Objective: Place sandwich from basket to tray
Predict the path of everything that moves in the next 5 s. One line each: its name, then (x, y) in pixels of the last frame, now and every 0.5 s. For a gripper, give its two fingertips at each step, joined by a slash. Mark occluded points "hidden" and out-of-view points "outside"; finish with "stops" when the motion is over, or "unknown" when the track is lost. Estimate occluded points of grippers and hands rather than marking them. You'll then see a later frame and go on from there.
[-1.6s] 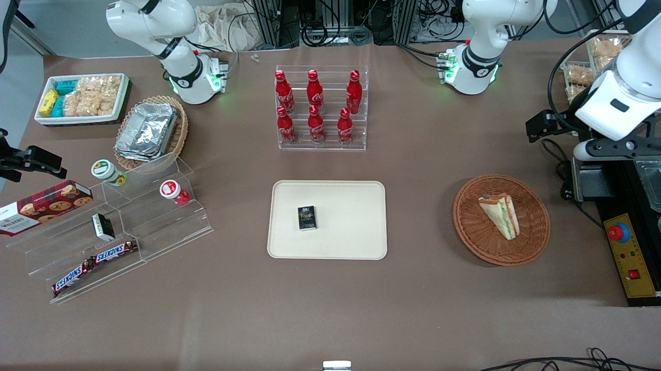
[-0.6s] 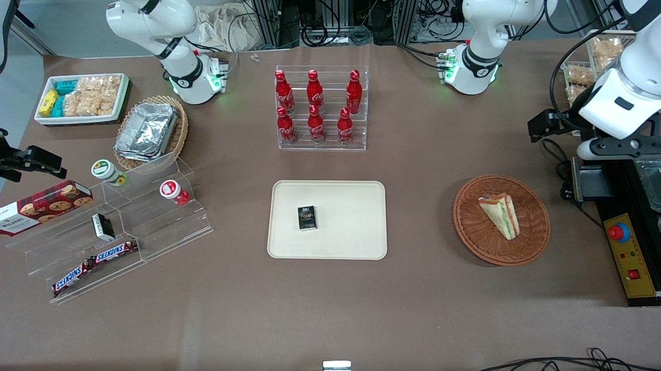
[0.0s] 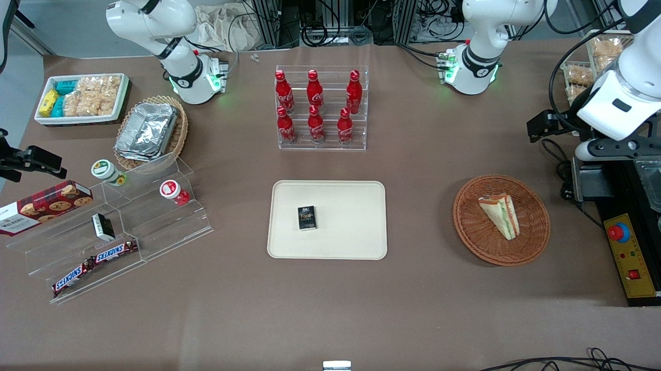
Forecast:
gripper: (532, 146)/(576, 144) (530, 146)/(574, 144) (525, 162)/(566, 159) (515, 189)/(549, 182) (503, 203)/(532, 192) (496, 209)/(522, 196) (492, 213)/(516, 200) (490, 217)/(513, 204) (490, 217)/(511, 206) (497, 214)/(503, 211) (502, 213)/(506, 211)

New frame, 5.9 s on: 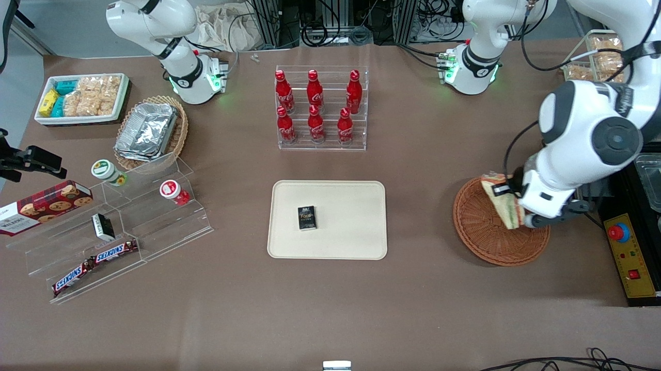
wrapped triangular sandwich: (504, 201) (455, 195) (412, 196) (384, 205) (372, 215) stops
gripper: (501, 196)/(507, 194) (446, 184)/(452, 184) (403, 182)/(409, 182) (374, 197)/(379, 196) (366, 207)/(371, 207) (366, 210)/(370, 210) (361, 210)/(378, 211) (356, 211)/(384, 211) (369, 217)/(400, 215) (395, 214)/(428, 209) (431, 204)/(467, 198)

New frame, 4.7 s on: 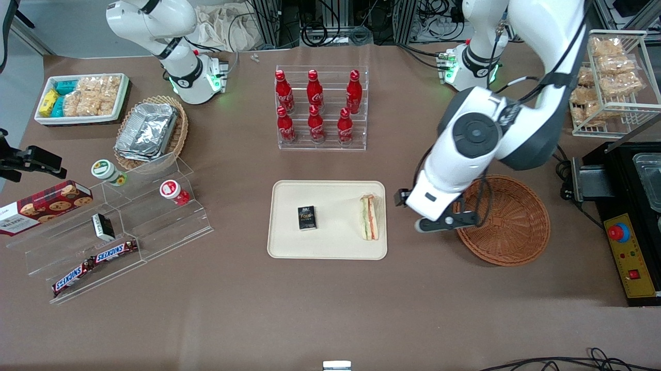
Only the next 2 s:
gripper: (405, 210)/(439, 205) (443, 201)/(480, 195) (480, 189)/(518, 183) (510, 156)/(550, 149) (529, 135)/(570, 129)

